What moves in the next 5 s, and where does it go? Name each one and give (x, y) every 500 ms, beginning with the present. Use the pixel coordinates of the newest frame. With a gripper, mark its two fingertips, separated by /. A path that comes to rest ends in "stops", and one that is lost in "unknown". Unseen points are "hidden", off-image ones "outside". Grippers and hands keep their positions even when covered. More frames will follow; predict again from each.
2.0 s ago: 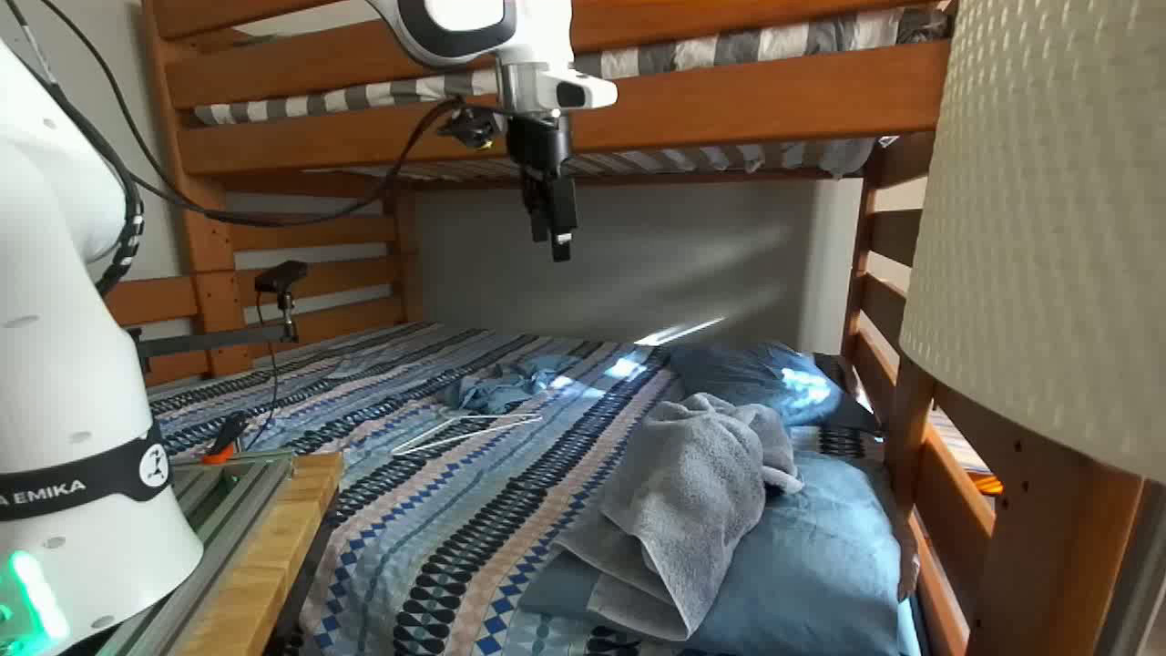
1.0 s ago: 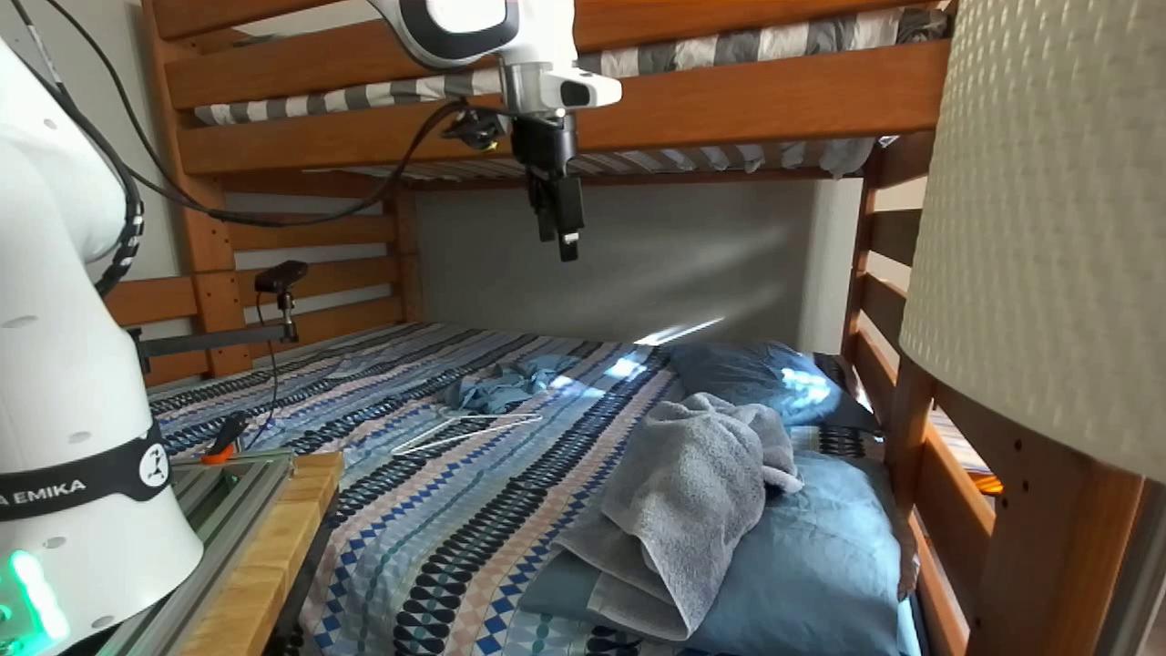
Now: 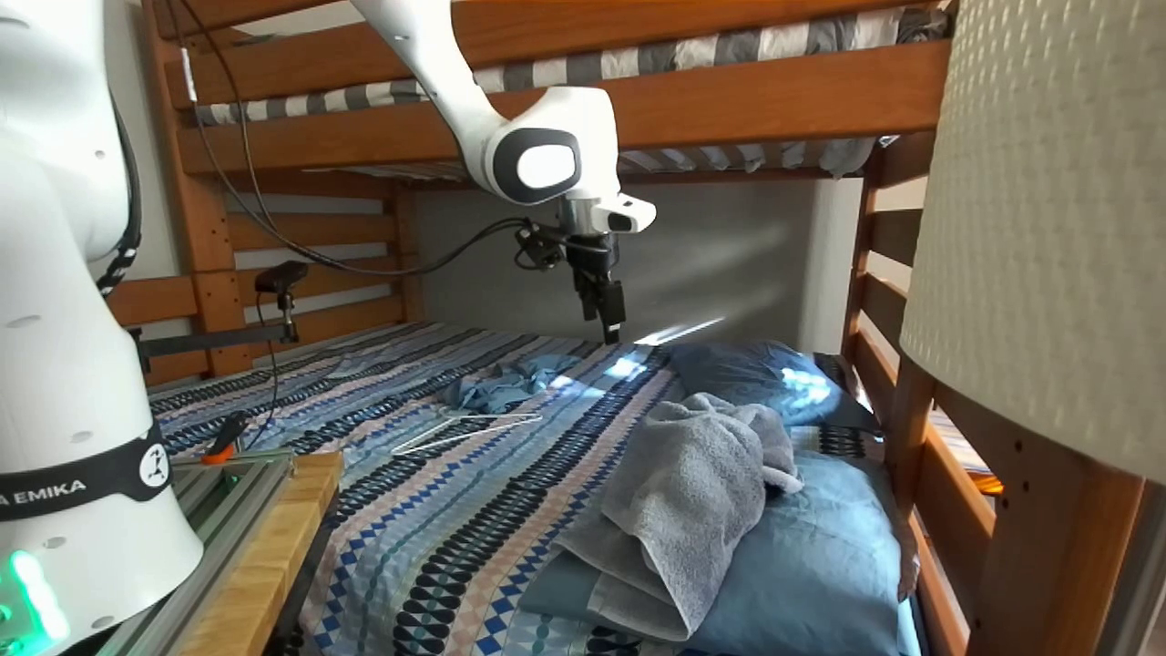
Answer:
gripper: (614, 341)/(595, 319) (612, 344)/(592, 322) (624, 363)/(603, 346) (608, 390)/(584, 374) (631, 420)/(605, 403) (628, 452)/(599, 436) (616, 454)/(585, 437) (616, 459)/(584, 447) (609, 456)/(575, 452) (620, 464)/(585, 472) (628, 469)/(596, 480)

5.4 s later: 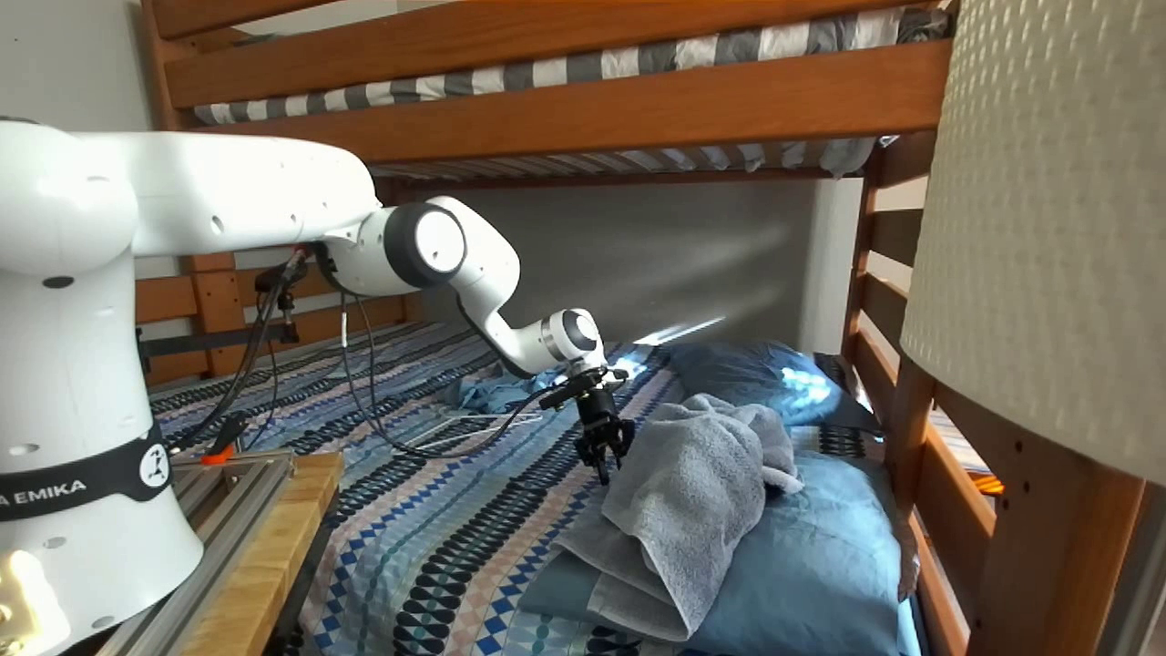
grey towel: (681, 503) (681, 503) (678, 502) (663, 497) (644, 497) (636, 497) (631, 496) (626, 496) stops
gripper: (627, 474)/(609, 481) (620, 479)/(619, 479) (600, 462)/(599, 463) (584, 417)/(583, 417) (559, 394)/(558, 394) (557, 393)/(556, 393) (556, 390)/(555, 390) (531, 376)/(531, 376) (512, 372)/(511, 372) (515, 373)/(514, 373) (557, 370)/(539, 373)

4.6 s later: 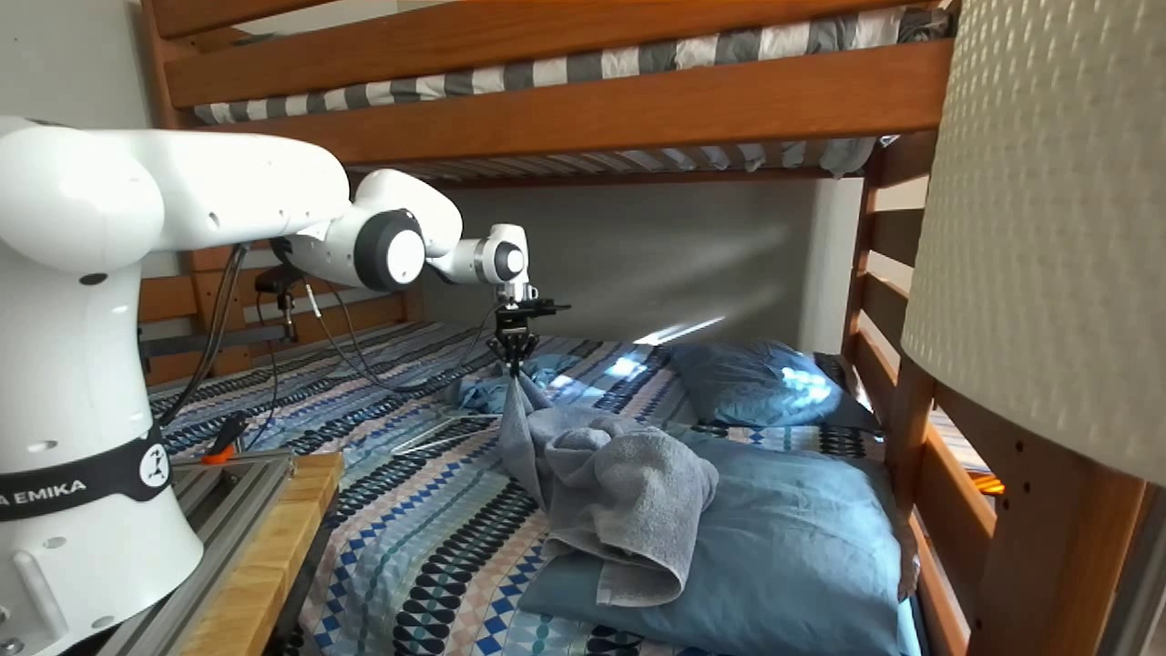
gripper: (519, 373)/(516, 374) (570, 370)/(547, 374) (616, 376)/(579, 382) (627, 387)/(594, 389) (623, 394)/(591, 396) (657, 404)/(626, 406) (677, 423)/(657, 422) (667, 429)/(654, 428) (668, 439)/(640, 436) (678, 446)/(637, 445) (679, 444)/(635, 446)

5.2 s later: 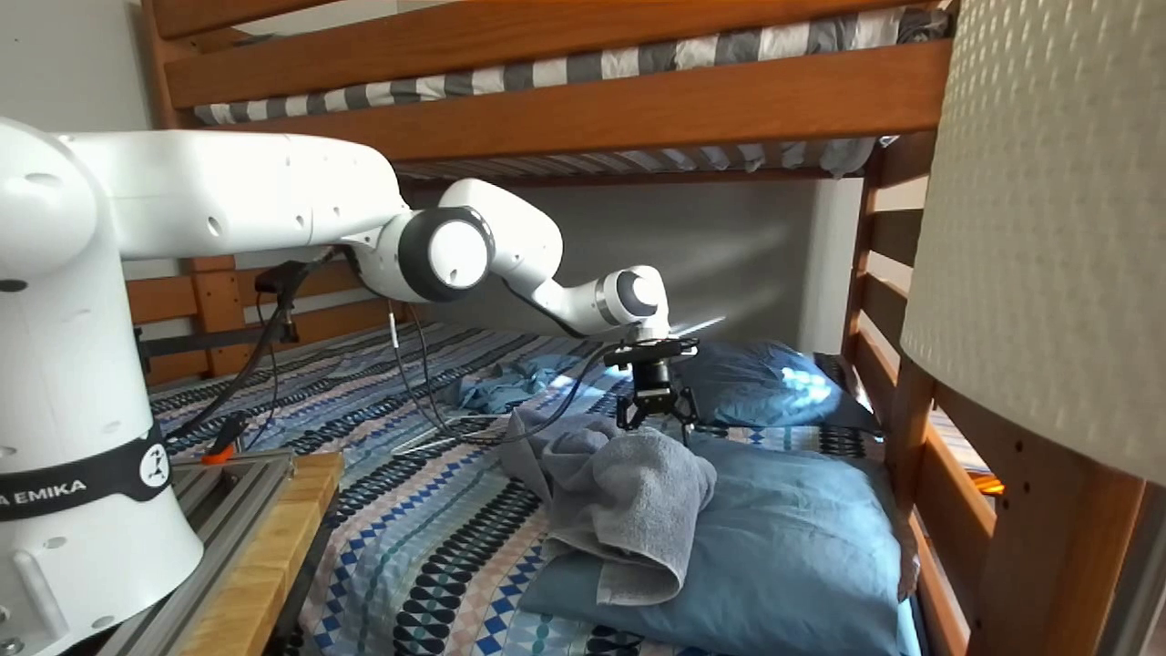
grey towel: (618, 494) (618, 494) (618, 494) (618, 494) (619, 492) (634, 476) (650, 467) (666, 461) (675, 454) stops
gripper: (687, 444)/(641, 449) (709, 452)/(661, 457) (712, 459)/(669, 464) (696, 471)/(675, 473) (689, 467)/(687, 468) (717, 399)/(716, 400) (751, 361)/(749, 362) (760, 365)/(758, 366) (762, 344)/(761, 345) (762, 346)/(754, 351) (764, 361)/(736, 375)

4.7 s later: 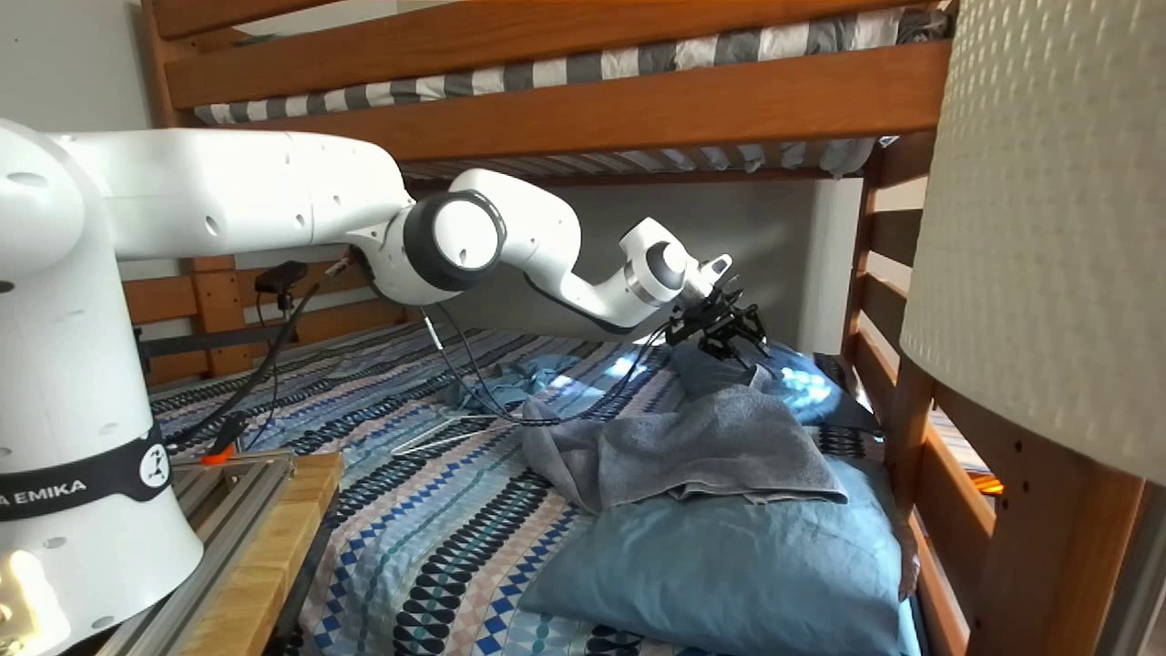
grey towel: (681, 454) (681, 454) (681, 454) (681, 455) (677, 457) (667, 452) (652, 444) (637, 441) (627, 467) (623, 477) (623, 477)
gripper: (768, 352)/(750, 362) (747, 374)/(711, 386) (736, 398)/(705, 400) (742, 420)/(720, 416) (727, 428)/(721, 427) (682, 416)/(682, 416) (640, 388)/(641, 390) (607, 359)/(610, 362) (579, 343)/(597, 357) (593, 356)/(610, 378) (623, 408)/(621, 423)

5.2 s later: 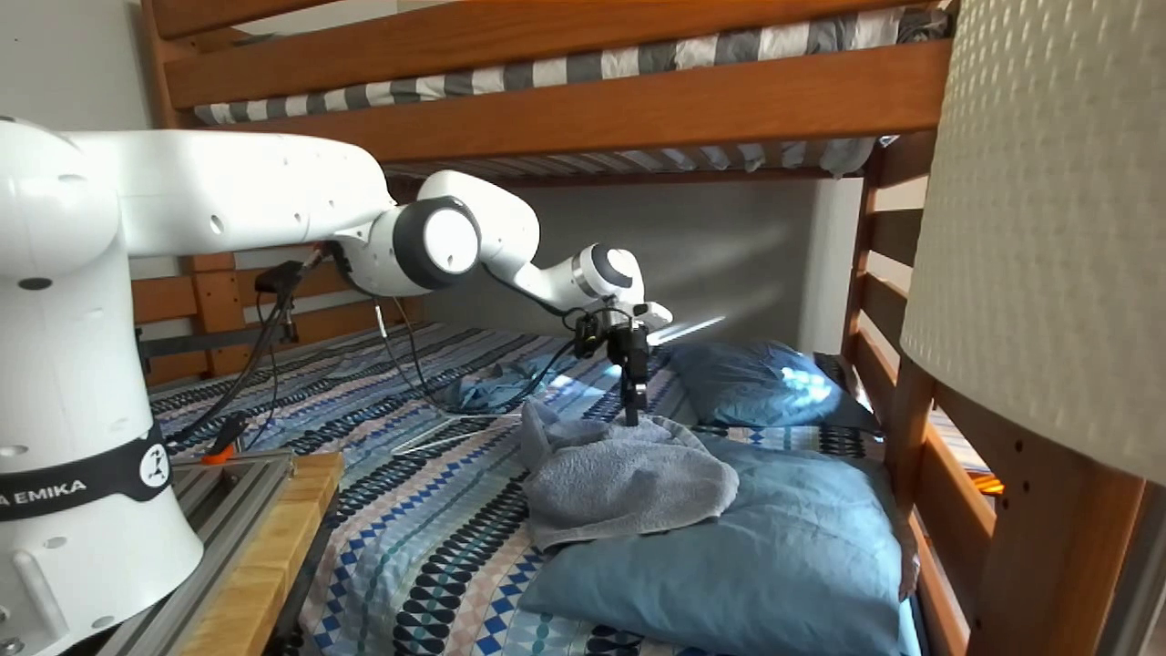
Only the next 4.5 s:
gripper: (642, 407)/(635, 422) (682, 373)/(672, 390) (696, 399)/(682, 407) (686, 430)/(674, 431) (682, 432)/(679, 433) (730, 403)/(730, 404) (779, 396)/(778, 396) (784, 391)/(783, 391) (771, 380)/(766, 379) (740, 384)/(727, 370)

